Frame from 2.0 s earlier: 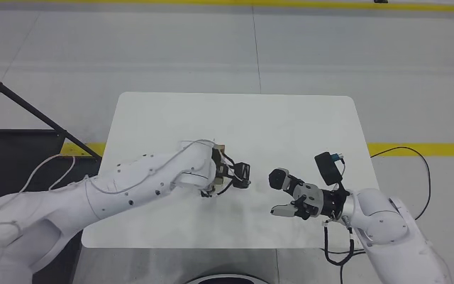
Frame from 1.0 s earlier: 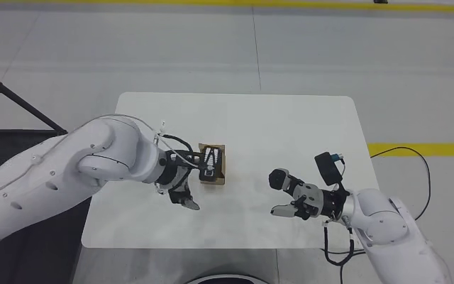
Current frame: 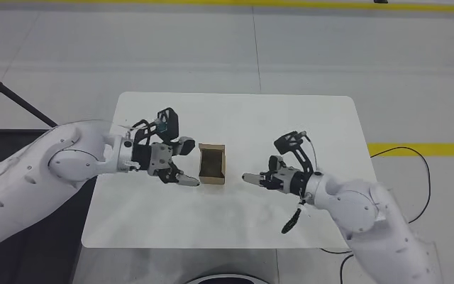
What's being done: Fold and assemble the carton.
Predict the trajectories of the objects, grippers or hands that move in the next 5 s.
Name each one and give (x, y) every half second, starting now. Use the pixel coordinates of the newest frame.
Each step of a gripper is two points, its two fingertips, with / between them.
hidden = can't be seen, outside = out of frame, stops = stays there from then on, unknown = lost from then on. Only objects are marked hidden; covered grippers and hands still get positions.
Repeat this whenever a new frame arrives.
robot's left gripper: (193, 143)/(197, 188) (184, 144)/(189, 183) (172, 143)/(183, 169) (166, 152)/(189, 165) (165, 153)/(190, 163) (175, 155)/(200, 165) (179, 154)/(205, 164) (182, 153)/(207, 163) (179, 153)/(201, 161) (180, 155)/(203, 162) (184, 158)/(208, 165)
robot's right gripper: (242, 178)/(271, 162) (240, 174)/(274, 160) (228, 165)/(264, 156) (221, 166)/(256, 157) (222, 165)/(256, 158) (223, 162)/(257, 158) (224, 161)/(258, 158) (223, 161)/(257, 158) (222, 161)/(256, 158) (221, 162)/(255, 158) (218, 164)/(253, 159)

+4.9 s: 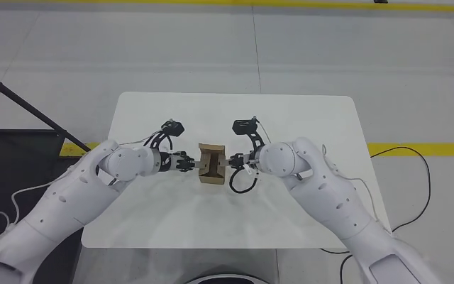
robot's left gripper: (183, 157)/(207, 165) (185, 158)/(210, 165) (186, 159)/(211, 166) (185, 160)/(212, 167) (186, 160)/(212, 167) (186, 160)/(212, 167) (186, 160)/(212, 166) (186, 160)/(212, 166) (187, 157)/(213, 164) (186, 152)/(212, 161) (186, 149)/(207, 166)
robot's right gripper: (218, 163)/(253, 159) (217, 164)/(253, 159) (217, 163)/(254, 158) (216, 163)/(254, 158) (217, 163)/(255, 158) (217, 163)/(255, 158) (217, 163)/(255, 158) (218, 163)/(256, 158) (217, 157)/(255, 154) (215, 153)/(253, 150) (215, 154)/(248, 141)

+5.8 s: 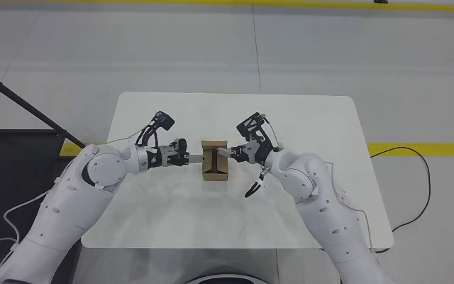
robot's left gripper: (184, 144)/(204, 159) (187, 145)/(206, 161) (188, 144)/(211, 159) (188, 146)/(213, 160) (189, 147)/(214, 162) (190, 146)/(216, 162) (191, 146)/(216, 162) (192, 141)/(215, 160) (193, 135)/(214, 159) (191, 133)/(215, 158) (194, 133)/(217, 160)
robot's right gripper: (217, 152)/(247, 130) (216, 153)/(244, 127) (218, 152)/(247, 128) (218, 153)/(248, 130) (218, 154)/(248, 130) (218, 151)/(248, 128) (213, 151)/(242, 124) (215, 149)/(245, 123) (227, 145)/(261, 126) stops

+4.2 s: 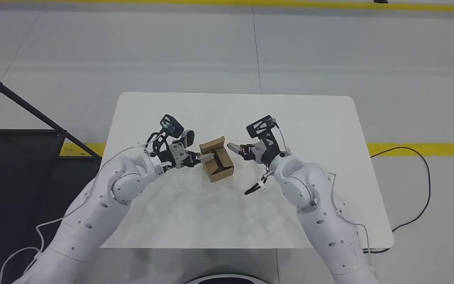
robot's left gripper: (192, 133)/(215, 158) (192, 133)/(215, 158) (194, 131)/(217, 159) (199, 133)/(217, 158) (211, 143)/(213, 146) (213, 145)/(213, 145) (214, 145)/(214, 145) (214, 145)/(215, 145) (215, 146)/(215, 146) stops
robot's right gripper: (227, 147)/(261, 128) (226, 148)/(260, 129) (227, 146)/(261, 128) (232, 144)/(266, 127) (230, 150)/(263, 131) (219, 160)/(251, 136) (216, 165)/(247, 138) (218, 161)/(233, 146) (216, 163)/(230, 149) (218, 160)/(232, 146) (225, 158)/(240, 145)

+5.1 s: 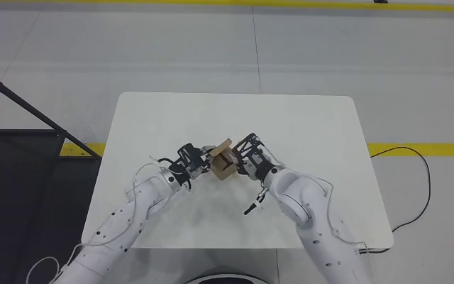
robot's left gripper: (218, 148)/(218, 148) (219, 149)/(219, 150) (220, 149)/(224, 155) (220, 149)/(226, 159) (218, 152)/(225, 165) (211, 153)/(218, 169) (209, 140)/(221, 157) (216, 141)/(226, 158) stops

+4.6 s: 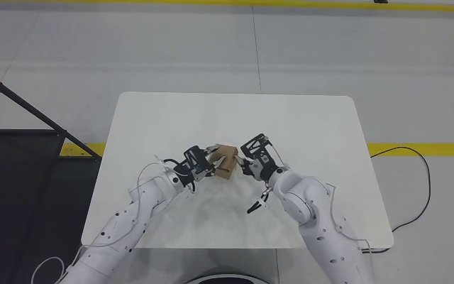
robot's left gripper: (218, 143)/(228, 160) (218, 143)/(229, 160) (216, 141)/(228, 160) (206, 134)/(230, 171) (203, 131)/(228, 166) (204, 133)/(224, 159) (204, 134)/(224, 160) (206, 135)/(225, 160) (206, 135)/(225, 160) (200, 131)/(223, 160) (189, 128)/(214, 155)
robot's right gripper: (232, 159)/(249, 147) (232, 159)/(249, 147) (232, 161)/(250, 149) (231, 161)/(249, 148) (233, 160)/(251, 148) (232, 161)/(251, 148) (231, 163)/(251, 148) (228, 165)/(247, 149) stops

